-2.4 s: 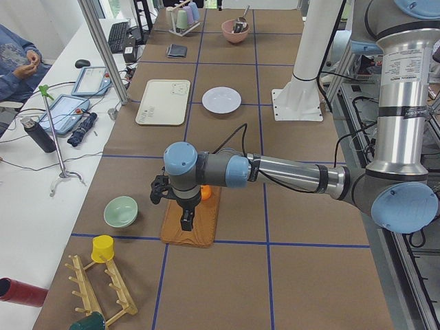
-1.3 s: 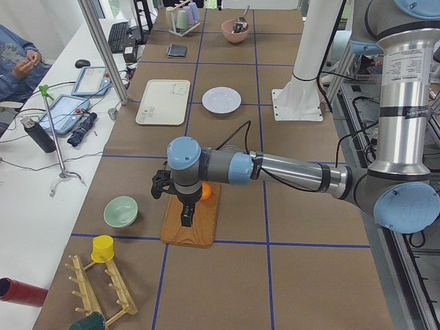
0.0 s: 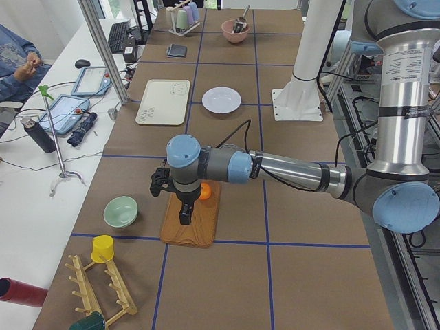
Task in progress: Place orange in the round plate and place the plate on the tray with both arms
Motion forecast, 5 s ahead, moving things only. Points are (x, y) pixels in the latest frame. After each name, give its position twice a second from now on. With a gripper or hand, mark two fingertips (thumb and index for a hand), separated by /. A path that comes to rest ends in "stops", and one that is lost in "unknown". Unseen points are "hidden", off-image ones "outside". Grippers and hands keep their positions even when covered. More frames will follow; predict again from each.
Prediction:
orange: (203, 192) (203, 192) (203, 192) (203, 192) (203, 192) (203, 192) (203, 182) (203, 170) (206, 141) (215, 115) (222, 97)
human hand on the left: (30, 63)/(35, 68) (29, 61)/(33, 66) (28, 60)/(32, 65) (27, 60)/(31, 64) (27, 60)/(31, 64) (27, 60)/(31, 65) (28, 60)/(32, 65) (29, 60)/(33, 65) (28, 58)/(34, 62) (24, 55)/(30, 58) (19, 49)/(23, 51)
human hand on the right: (31, 57)/(32, 65) (31, 57)/(32, 65) (31, 57)/(32, 65) (31, 56)/(31, 64) (29, 55)/(30, 63) (28, 54)/(30, 61) (28, 55)/(30, 61) (29, 55)/(31, 61) (28, 53)/(31, 60) (26, 53)/(29, 60) (24, 51)/(25, 56)
robot's left gripper: (188, 221)/(194, 198) (187, 220)/(193, 197) (188, 207)/(193, 186) (192, 198)/(196, 181) (198, 197)/(201, 180) (201, 200)/(204, 183) (201, 199)/(203, 184) (202, 183)/(204, 170) (205, 136)/(205, 126) (219, 107)/(218, 98) (221, 102)/(221, 94)

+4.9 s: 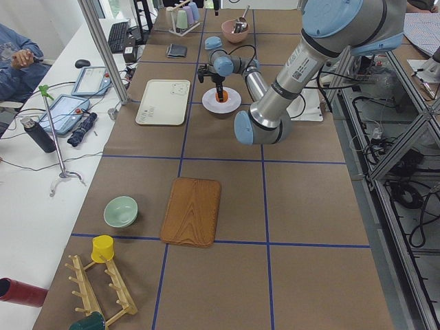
human hand on the left: (21, 52)/(27, 56) (15, 42)/(15, 40) (10, 32)/(3, 23) (12, 33)/(7, 24) (14, 33)/(11, 24) (16, 34)/(14, 25) (15, 36)/(13, 27) (15, 37)/(12, 29) (14, 37)/(11, 29) (14, 37)/(10, 28) (12, 37)/(8, 29)
human hand on the right: (25, 53)/(27, 60) (21, 46)/(20, 46) (16, 39)/(13, 32) (17, 39)/(14, 32) (18, 40)/(15, 32) (19, 40)/(17, 32) (20, 40)/(17, 32) (20, 40)/(18, 32) (20, 41)/(17, 32) (19, 42)/(16, 34) (18, 43)/(14, 35)
robot's left gripper: (221, 102)/(221, 94) (221, 103)/(221, 95) (223, 104)/(222, 97) (223, 105)/(223, 95) (218, 102)/(217, 91) (211, 110)/(212, 98) (200, 115)/(200, 102) (194, 119)/(194, 105) (190, 119)/(190, 105) (188, 120)/(188, 106) (188, 123)/(188, 109)
robot's right gripper: (217, 15)/(216, 10) (217, 15)/(216, 10) (217, 17)/(215, 11) (216, 20)/(214, 16) (213, 27)/(212, 24) (213, 41)/(213, 39) (210, 53)/(210, 52) (213, 59)/(214, 59) (219, 72)/(221, 73) (222, 77)/(227, 82) (224, 80)/(229, 86)

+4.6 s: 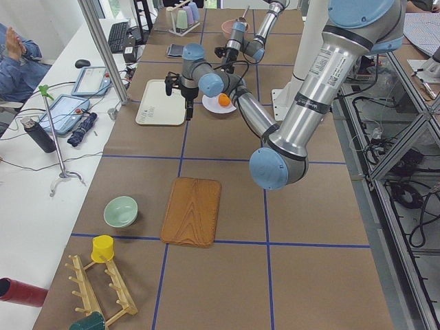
orange: (224, 100) (224, 100) (224, 101) (222, 102) (220, 103) (211, 102) (201, 100) (186, 98) (169, 95) (162, 95) (160, 96)
white round plate: (221, 100) (221, 100) (220, 101) (219, 103) (218, 105) (212, 102) (205, 99) (192, 95) (175, 92) (169, 92) (167, 94)
human hand on the left: (14, 36)/(10, 28) (12, 37)/(7, 29) (9, 38)/(4, 30) (8, 37)/(2, 29) (8, 34)/(3, 25) (7, 34)/(2, 26) (6, 35)/(2, 27) (7, 36)/(2, 28) (9, 36)/(4, 29) (10, 35)/(5, 27) (11, 33)/(7, 24)
robot's left gripper: (188, 120)/(187, 106) (189, 123)/(188, 109) (189, 126)/(189, 112) (189, 127)/(189, 113) (189, 127)/(189, 112) (188, 126)/(188, 112) (184, 126)/(185, 112) (178, 128)/(179, 114) (176, 132)/(178, 117) stops
robot's right gripper: (222, 77)/(227, 82) (225, 81)/(229, 86) (224, 85)/(228, 90) (223, 89)/(227, 92) (225, 91)/(225, 92) (224, 89)/(224, 89) (217, 83)/(217, 84) (199, 80)/(199, 81) (184, 81)/(184, 81) (176, 84)/(177, 85) (178, 88)/(178, 89)

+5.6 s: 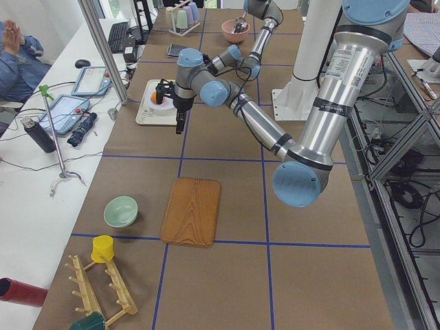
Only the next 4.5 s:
human hand on the left: (12, 30)/(8, 21) (22, 43)/(21, 38) (32, 55)/(35, 55) (41, 65)/(46, 69) (40, 65)/(46, 69) (40, 65)/(45, 69) (41, 66)/(46, 70) (42, 68)/(48, 71) (42, 72)/(48, 74) outside
human hand on the right: (18, 36)/(16, 27) (25, 45)/(26, 41) (33, 53)/(37, 55) (39, 61)/(45, 67) (40, 61)/(45, 67) (40, 62)/(45, 67) (41, 62)/(46, 68) (42, 63)/(47, 68) (43, 66)/(48, 71) outside
robot's left gripper: (178, 134)/(180, 118) (178, 141)/(181, 125) (175, 156)/(182, 140) (171, 180)/(182, 163) (177, 198)/(188, 179) (179, 208)/(189, 188) (178, 215)/(186, 193) (174, 222)/(183, 200) (174, 224)/(185, 202) (176, 218)/(184, 196)
robot's right gripper: (187, 81)/(193, 89) (193, 75)/(200, 81) (187, 61)/(193, 61) (196, 36)/(198, 32) (209, 19)/(207, 13) (213, 5)/outside (214, 4)/outside (213, 5)/outside (211, 7)/(209, 1) (210, 8)/(209, 3)

